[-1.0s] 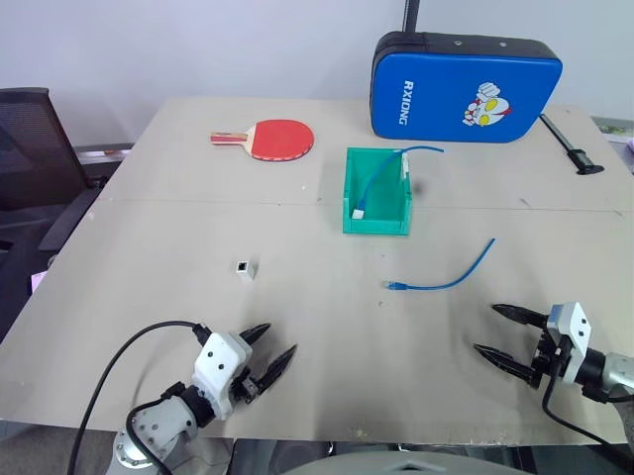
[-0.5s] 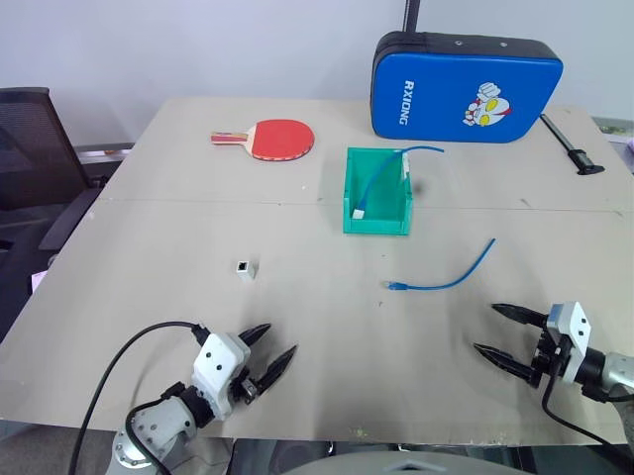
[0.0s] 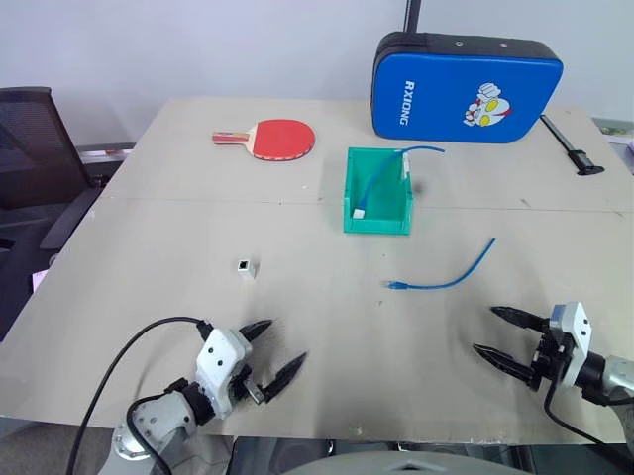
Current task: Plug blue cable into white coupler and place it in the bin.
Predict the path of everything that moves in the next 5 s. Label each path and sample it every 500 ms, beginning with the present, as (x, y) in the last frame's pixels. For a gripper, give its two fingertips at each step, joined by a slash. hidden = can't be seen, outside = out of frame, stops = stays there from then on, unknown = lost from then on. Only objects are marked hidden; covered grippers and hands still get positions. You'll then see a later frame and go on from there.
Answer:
blue network cable: (451, 282) (451, 282) (451, 278) (452, 266) (445, 259) (446, 244) (457, 245) (460, 249) (460, 238) (455, 208) (456, 199)
left gripper: (272, 320)/(307, 351) (308, 293)/(333, 332) (372, 259)/(387, 292) (391, 270)/(396, 280) (398, 279)/(401, 284) (412, 272)/(415, 275) (422, 275)/(425, 278) (413, 278)/(421, 286) (318, 293)/(343, 310) (221, 280)/(256, 279) (245, 251)/(259, 251)
right gripper: (490, 308)/(473, 344) (486, 310)/(471, 350) (507, 304)/(491, 352) (510, 303)/(492, 354) (485, 300)/(465, 344) (441, 264)/(434, 280) (426, 259)/(422, 265) (421, 267)/(416, 273) (417, 256)/(412, 262) (400, 237)/(394, 245) (391, 234)/(385, 243)

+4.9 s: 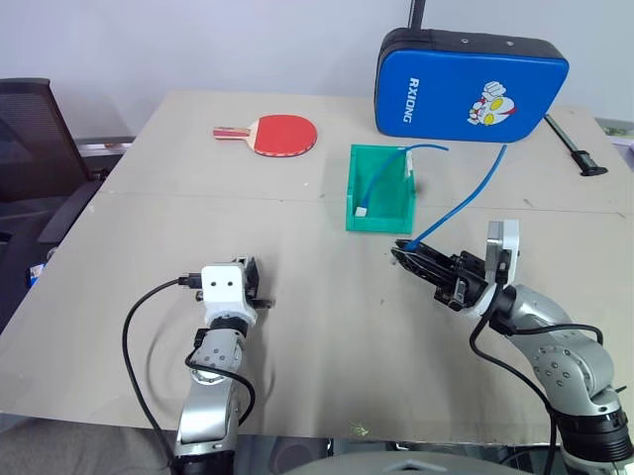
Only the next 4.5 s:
blue network cable: (461, 206) (437, 171) (413, 137) (403, 130) (390, 130) (376, 162) (374, 194) (378, 201) (402, 114) (399, 132)
white coupler: (244, 265) hidden hidden hidden hidden hidden hidden (353, 270) (360, 194) (356, 191)
left gripper: (237, 258)/(252, 257) (277, 224)/(291, 228) (318, 190)/(330, 199) (327, 190)/(339, 200) (333, 206)/(346, 216) (342, 236)/(355, 246) (349, 256)/(360, 266) (343, 256)/(371, 270) (318, 236)/(346, 252) (311, 216)/(339, 231)
right gripper: (397, 240)/(391, 249) (368, 209)/(361, 218) (338, 177)/(331, 186) (328, 178)/(322, 188) (332, 193)/(327, 203) (342, 225)/(336, 235) (348, 246)/(344, 255) (351, 246)/(345, 254) (362, 167)/(357, 176) (382, 147)/(360, 157)

